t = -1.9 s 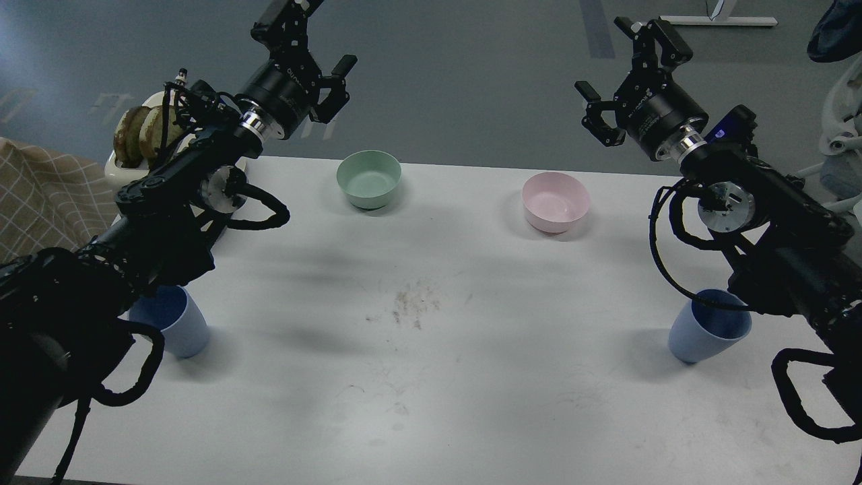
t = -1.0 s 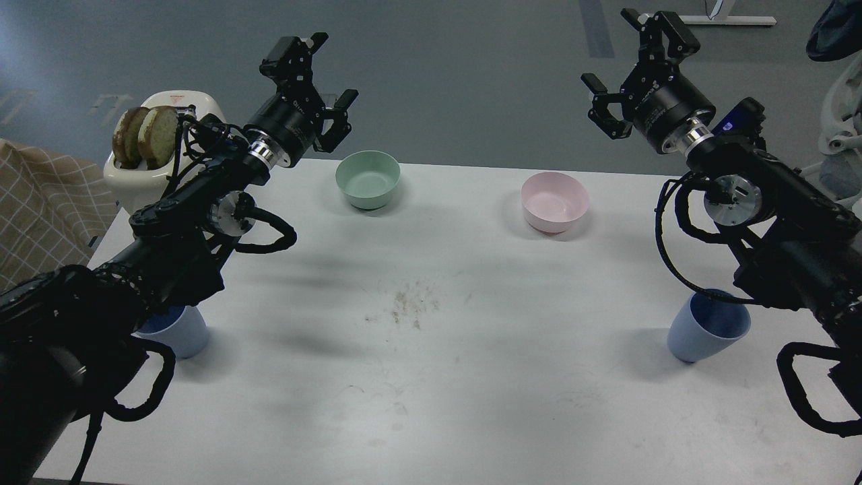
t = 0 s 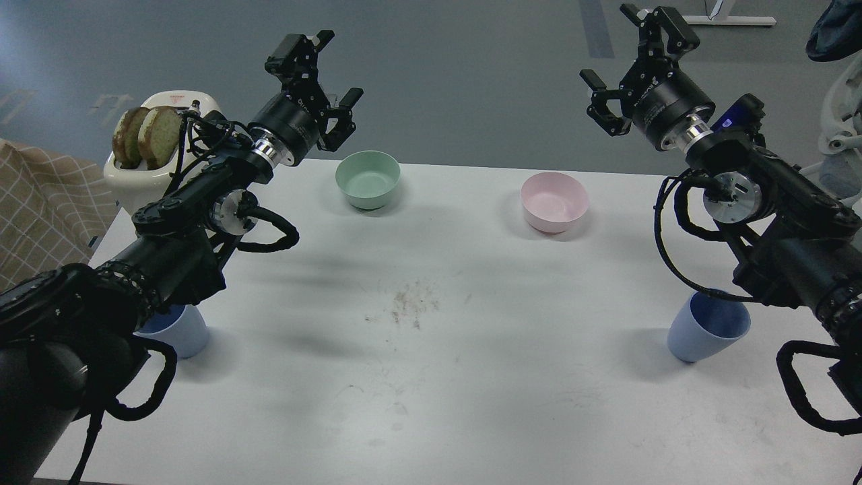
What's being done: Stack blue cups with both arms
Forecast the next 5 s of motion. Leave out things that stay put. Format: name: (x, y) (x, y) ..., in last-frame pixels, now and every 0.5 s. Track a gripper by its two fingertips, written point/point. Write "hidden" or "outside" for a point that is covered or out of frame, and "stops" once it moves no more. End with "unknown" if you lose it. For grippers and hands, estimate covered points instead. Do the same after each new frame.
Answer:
robot's left gripper: (329, 36)/(357, 89) (322, 32)/(351, 85) (321, 30)/(351, 82) (322, 30)/(351, 83) (335, 2)/(351, 60) (281, 62)/(259, 79) (182, 237)/(139, 221) (154, 285)/(108, 274) (155, 298)/(114, 285) (148, 306)/(135, 302) (145, 298)/(145, 298)
robot's right gripper: (625, 6)/(586, 66) (626, 3)/(586, 63) outside/(594, 60) (641, 0)/(600, 61) outside/(606, 58) (678, 10)/(634, 71) (676, 26)/(633, 84) (670, 38)/(628, 95) (669, 39)/(627, 96) (673, 44)/(631, 101) (675, 48)/(633, 104)

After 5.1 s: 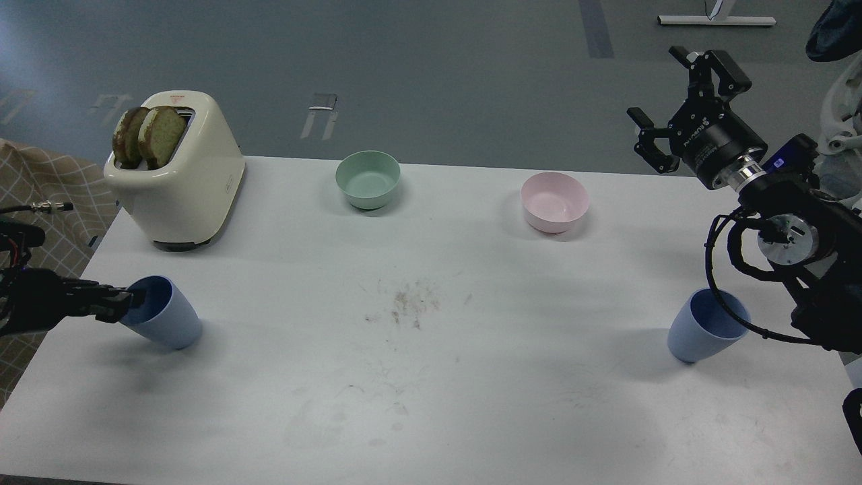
blue cup: (163, 313) (231, 270) (373, 245) (446, 261) (452, 273) (458, 286) (464, 292) stops
robot's left gripper: (142, 298)/(142, 298) (202, 239)/(202, 239) (369, 224)/(369, 224) (443, 241)/(443, 241) (448, 260)/(448, 260) (459, 267)/(459, 267) (467, 281)/(444, 252) (479, 231)/(446, 199) (432, 13)/(399, 41) outside outside/(357, 35)
robot's right gripper: (675, 48)/(633, 104) (679, 20)/(635, 79) outside outside outside outside outside outside/(598, 1) outside/(724, 36) outside/(843, 95) (783, 175)/(814, 201)

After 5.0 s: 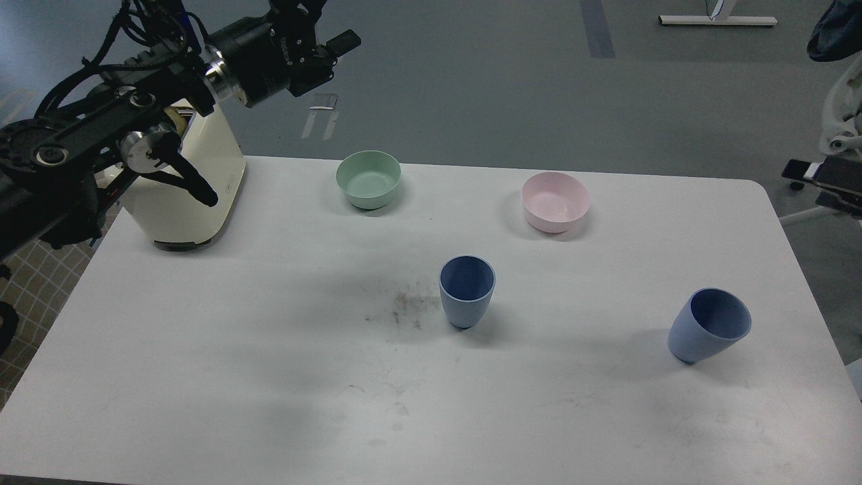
blue cup: (708, 325) (708, 325) (708, 325) (708, 325) (707, 323) (703, 320) (694, 229) (564, 171) (496, 225) (478, 247) (480, 255)
robot's left gripper: outside/(356, 34) outside/(381, 51) (395, 9)/(394, 67) (393, 14)/(392, 72) (390, 16)/(389, 74) (386, 18)/(386, 75) (389, 19)/(389, 76) (386, 19)/(385, 76) (379, 25)/(378, 80) (373, 22)/(372, 78) (371, 25)/(371, 80)
robot's right gripper: (786, 169)/(815, 196) (758, 272)/(806, 268) (728, 315)/(772, 311) (712, 315)/(747, 314) (706, 324)/(727, 323) (717, 318)/(717, 318) (709, 225)/(709, 225) (583, 150)/(583, 150) (490, 214)/(490, 214) (485, 233)/(485, 233) (489, 241)/(489, 241)

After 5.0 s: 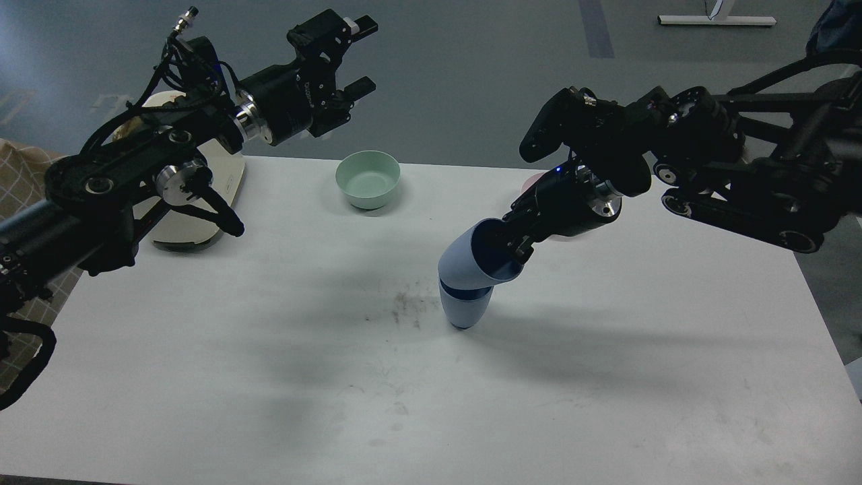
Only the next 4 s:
blue cup: (480, 255) (483, 259) (485, 267) (472, 272) stops
robot's left gripper: (371, 25)/(371, 80) (370, 28)/(370, 83) (368, 30)/(368, 85) (367, 28)/(367, 83) (368, 28)/(369, 83) outside/(332, 39) outside/(324, 55) (305, 44)/(331, 99) unknown
robot's right gripper: (488, 242)/(488, 242) (494, 246)/(494, 246) (491, 252)/(496, 243) (486, 252)/(505, 221) (529, 86)/(573, 50) outside outside (759, 3)/(698, 61) unknown

